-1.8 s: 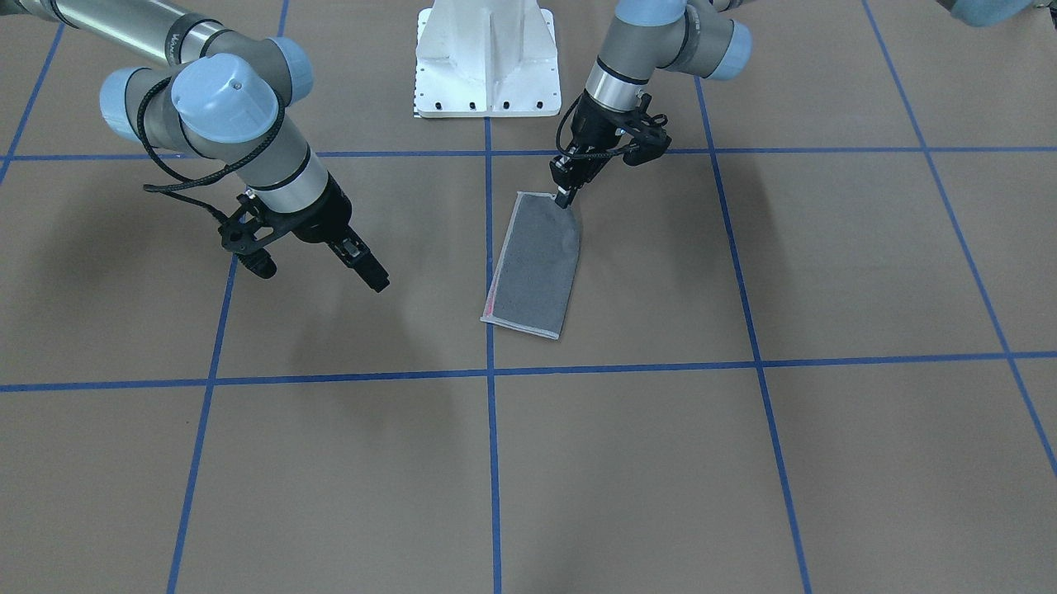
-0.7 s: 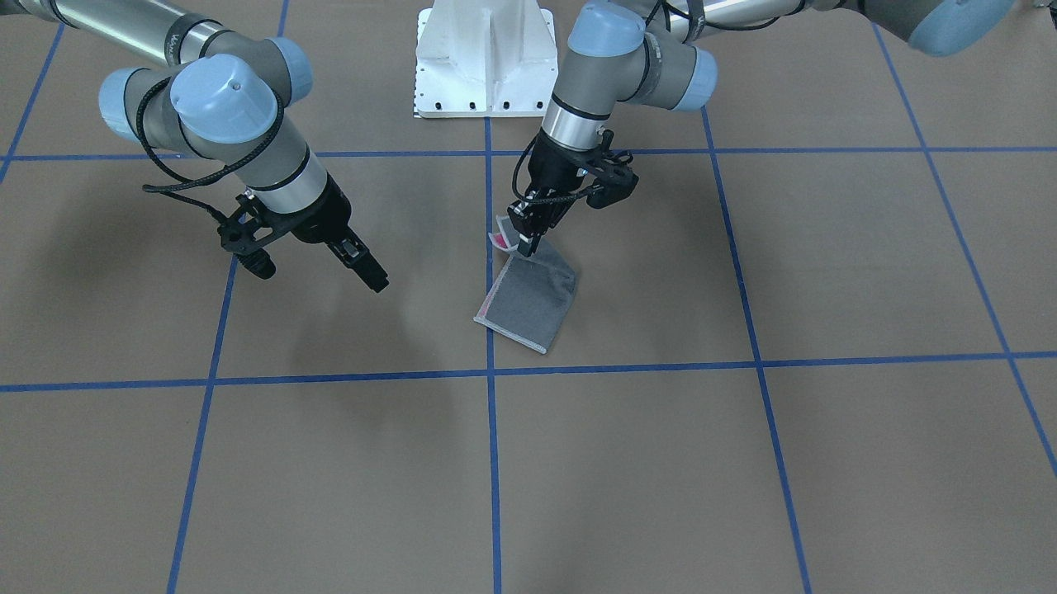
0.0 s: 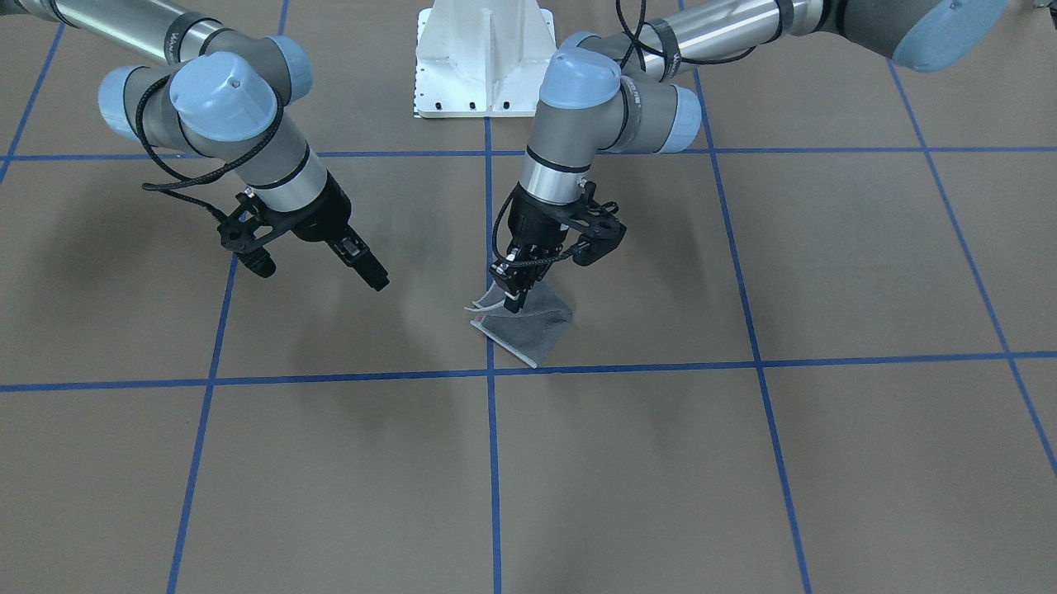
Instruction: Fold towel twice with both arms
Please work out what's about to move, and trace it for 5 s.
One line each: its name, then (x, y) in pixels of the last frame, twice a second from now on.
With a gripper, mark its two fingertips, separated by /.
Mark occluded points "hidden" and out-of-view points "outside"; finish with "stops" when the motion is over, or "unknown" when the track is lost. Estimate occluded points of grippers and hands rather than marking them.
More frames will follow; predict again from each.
robot's left gripper: (513, 310)/(512, 310) (528, 331)/(528, 331) (532, 346)/(531, 346) (535, 354)/(533, 355) (545, 342)/(514, 363) (544, 322)/(507, 348) (547, 317)/(511, 343) (560, 301)/(523, 325) (611, 282)/(578, 307) (637, 278)/(606, 303) (639, 277)/(609, 302)
robot's right gripper: (383, 285)/(350, 249) (382, 286)/(349, 250) (382, 285)/(349, 250) (382, 285)/(349, 249) (383, 285)/(350, 249) (383, 285)/(350, 249) (381, 286)/(348, 250) (420, 282)/(385, 249) (474, 273)/(431, 253) (488, 269)/(444, 266) (512, 283)/(478, 286)

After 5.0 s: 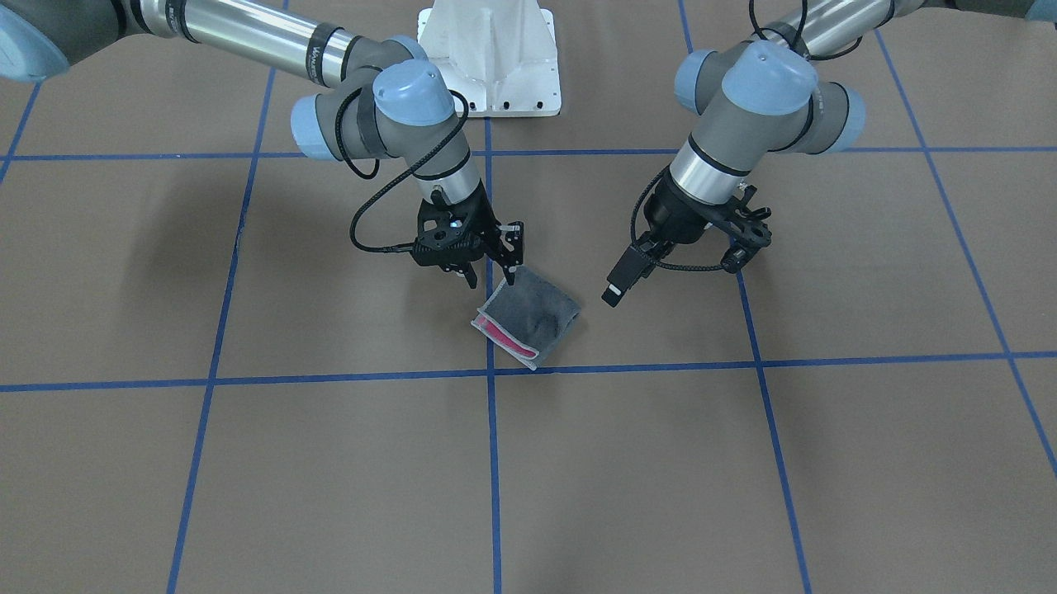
robot's left gripper: (639, 277)/(609, 302) (639, 277)/(608, 302) (638, 277)/(608, 303) (638, 278)/(607, 303) (635, 278)/(604, 303) (633, 278)/(602, 303) (632, 278)/(601, 303) (630, 277)/(599, 303) (629, 277)/(599, 303) (629, 278)/(598, 303) (604, 287)/(572, 313)
robot's right gripper: (511, 281)/(476, 284) (511, 301)/(482, 304) (502, 313)/(474, 315) (498, 315)/(474, 317) (489, 316)/(485, 316) (489, 314)/(489, 314) (494, 310)/(494, 310) (487, 322)/(487, 322) (479, 328)/(479, 328) stops

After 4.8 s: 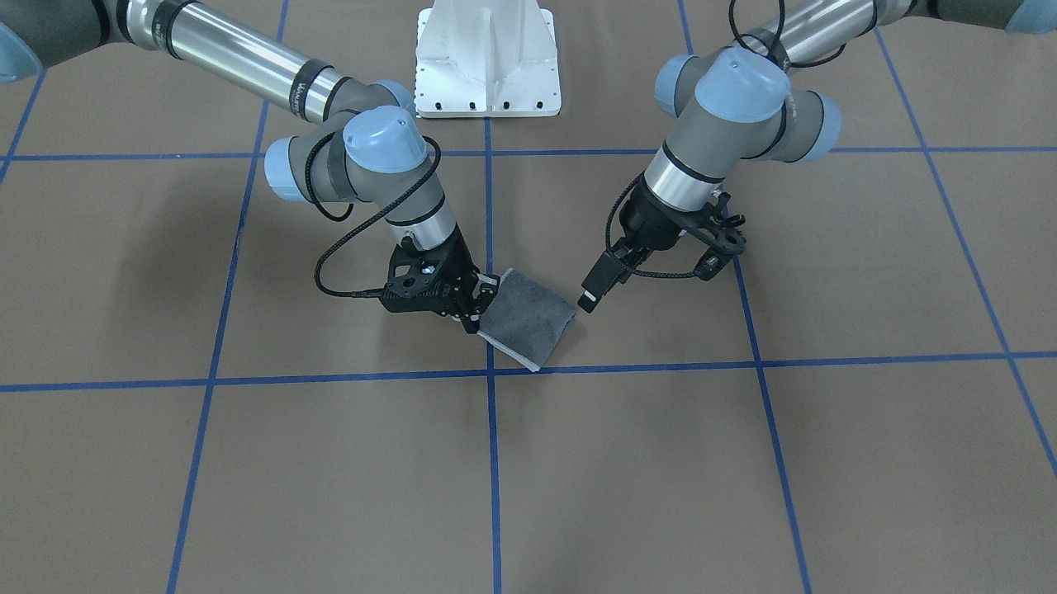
robot's left gripper: (616, 283)/(584, 308) (583, 297)/(550, 320) (573, 311)/(541, 332) (570, 318)/(539, 339) (569, 322)/(538, 343) (570, 322)/(539, 343) (569, 322)/(538, 342) (563, 317)/(532, 337) (549, 310)/(519, 331) (540, 302)/(511, 324) (528, 296)/(498, 317)
robot's right gripper: (475, 330)/(474, 330) (475, 329)/(475, 329) (476, 329)/(476, 329) (475, 329)/(475, 329) (475, 329)/(474, 329) (473, 330)/(473, 330) (480, 329)/(466, 329) (475, 316)/(424, 319) (420, 315)/(365, 321) (368, 312)/(312, 319) (359, 312)/(303, 320)

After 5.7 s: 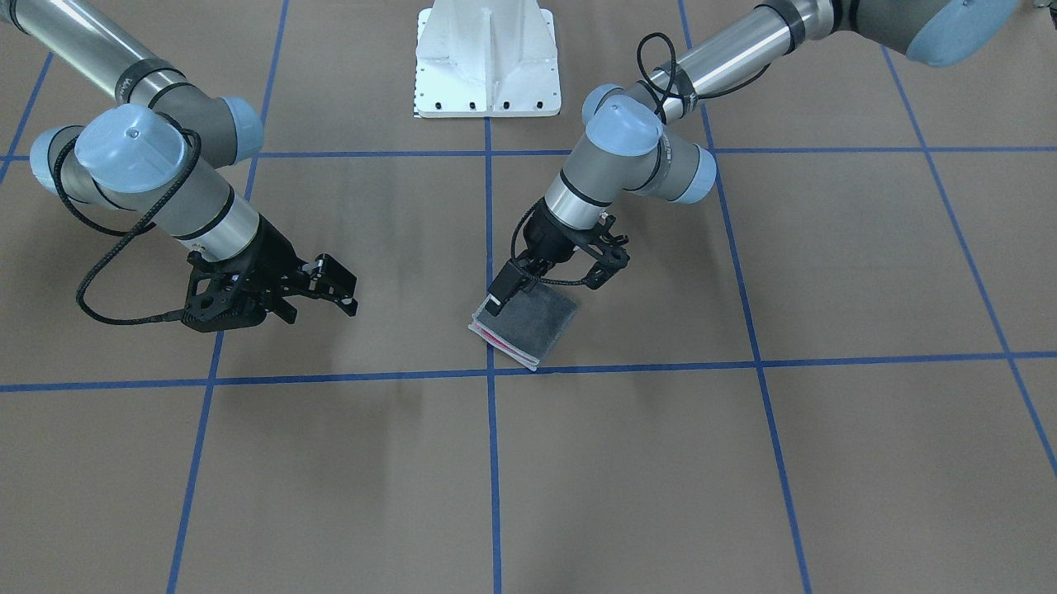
robot's left gripper: (522, 291)/(491, 312) (517, 284)/(486, 304) (588, 259)/(555, 278) (778, 242)/(726, 248) (938, 228)/(872, 223) (1051, 196)/(989, 189) outside/(1046, 179) outside/(1052, 177) outside/(1055, 178) outside/(1055, 179) outside
robot's right gripper: (354, 311)/(298, 318) (347, 308)/(292, 316) (290, 320)/(235, 323) (155, 325)/(95, 328) (14, 303)/outside outside outside outside outside outside outside

